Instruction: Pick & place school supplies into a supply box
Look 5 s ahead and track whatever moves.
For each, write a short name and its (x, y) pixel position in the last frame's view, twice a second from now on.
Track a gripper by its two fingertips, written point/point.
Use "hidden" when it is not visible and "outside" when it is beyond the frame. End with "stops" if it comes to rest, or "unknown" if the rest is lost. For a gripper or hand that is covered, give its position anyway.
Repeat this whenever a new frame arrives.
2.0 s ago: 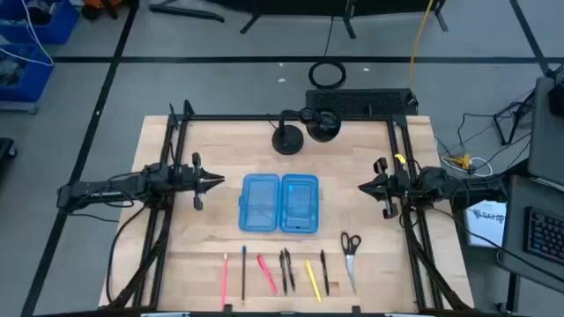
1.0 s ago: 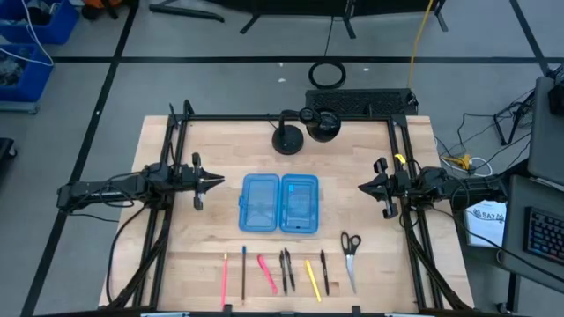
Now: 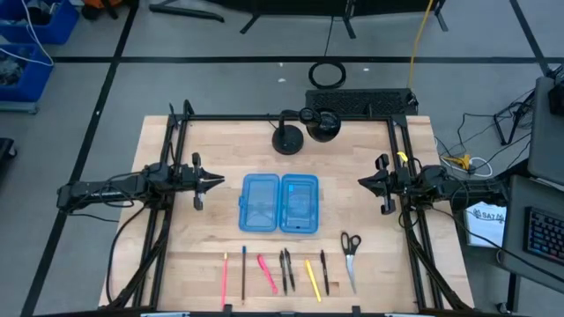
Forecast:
robot's left gripper: (225, 178)/(225, 180) (225, 178)/(225, 180) (225, 180)/(225, 182) (221, 186)/(221, 186) (218, 213)/(218, 213) (216, 240)/(216, 241) (209, 245)/(219, 250) (218, 249)/(229, 254) (222, 253)/(233, 257) (221, 257)/(230, 261) (218, 258)/(227, 262)

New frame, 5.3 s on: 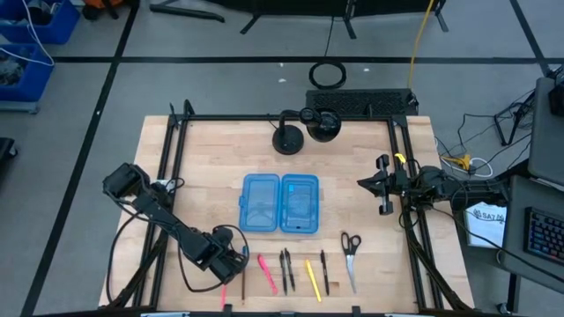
pink pencil: (224, 281) (215, 275) (235, 253) (261, 229) (287, 205) (295, 204) (289, 202) (286, 200) (288, 203) (288, 207) (287, 210)
robot's left gripper: (220, 258)/(227, 261) (226, 252)/(227, 253) (244, 230)/(245, 230) (285, 180)/(286, 180) (295, 181)/(296, 181) (301, 187)/(302, 187) (293, 182)/(294, 182) (290, 181)/(291, 181) (291, 183)/(292, 184) (290, 189)/(291, 189) (290, 188)/(297, 191)

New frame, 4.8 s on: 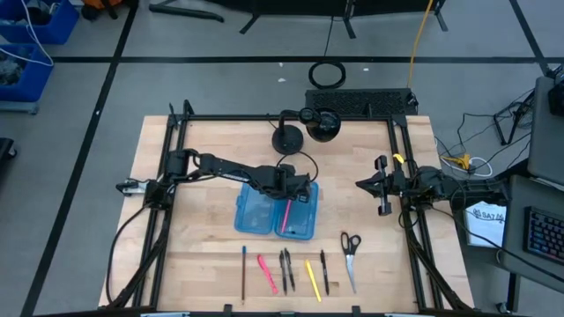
robot's left gripper: (289, 190)/(294, 191) (298, 177)/(304, 183) (262, 202)/(262, 203) (253, 230)/(253, 230) (237, 199)/(237, 200) (225, 195)/(225, 195) (225, 196)/(226, 196) (226, 196)/(226, 196) (226, 197)/(226, 197) (226, 197)/(226, 197) (230, 213)/(230, 213)
robot's right gripper: (354, 185)/(354, 185) (354, 186)/(354, 186) (354, 186)/(354, 186) (353, 187)/(353, 187) (346, 193)/(346, 193) (336, 194)/(336, 194) (328, 193)/(328, 193) (318, 189)/(318, 189) (312, 182)/(312, 182) (320, 183)/(320, 183) (319, 187)/(319, 187)

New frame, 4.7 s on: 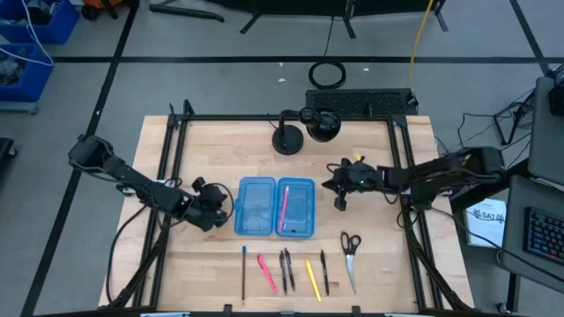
robot's left gripper: (228, 196)/(228, 197) (232, 215)/(233, 215) (244, 208)/(244, 208) (252, 195)/(252, 197) stops
robot's right gripper: (320, 183)/(320, 183) (320, 193)/(320, 193) (327, 205)/(327, 205) (361, 222)/(361, 222) (358, 229)/(360, 227) (345, 238)/(353, 236) (341, 246)/(350, 245) (349, 242)/(357, 240) (349, 241)/(357, 239) (358, 238)/(365, 232) (356, 237)/(360, 235)

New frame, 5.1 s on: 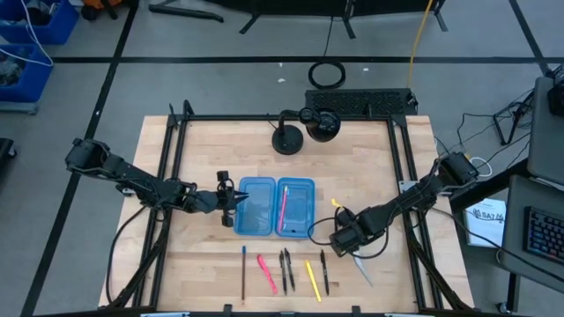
black-handled scissors: (355, 254) (353, 256) (351, 253) (343, 242) (327, 223) (311, 207) (299, 200) (303, 201) (302, 201) (296, 205) (299, 205)
robot's right gripper: (355, 237)/(357, 236) (352, 239)/(353, 238) (346, 235)/(347, 234) (340, 233)/(341, 232) (336, 218)/(337, 217) (312, 189)/(313, 189) (299, 186)/(299, 186) (302, 185)/(303, 185) (302, 185)/(302, 185) (293, 192)/(294, 191) (300, 188)/(301, 188)

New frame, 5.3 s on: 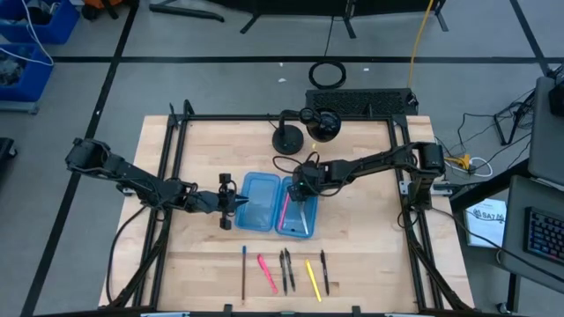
robot's left gripper: (249, 198)/(249, 200) (249, 199)/(249, 201) (253, 190)/(253, 193) (254, 188)/(254, 190) (254, 187)/(254, 189) (253, 198)/(254, 199) (242, 215)/(242, 216) (242, 240)/(243, 241) (239, 242)/(248, 246) (237, 245)/(247, 249) (238, 247)/(248, 250)
robot's right gripper: (300, 189)/(303, 188) (297, 182)/(301, 180) (296, 192)/(297, 191) (322, 186)/(322, 185) (334, 183)/(334, 183) (338, 183)/(338, 183) stops

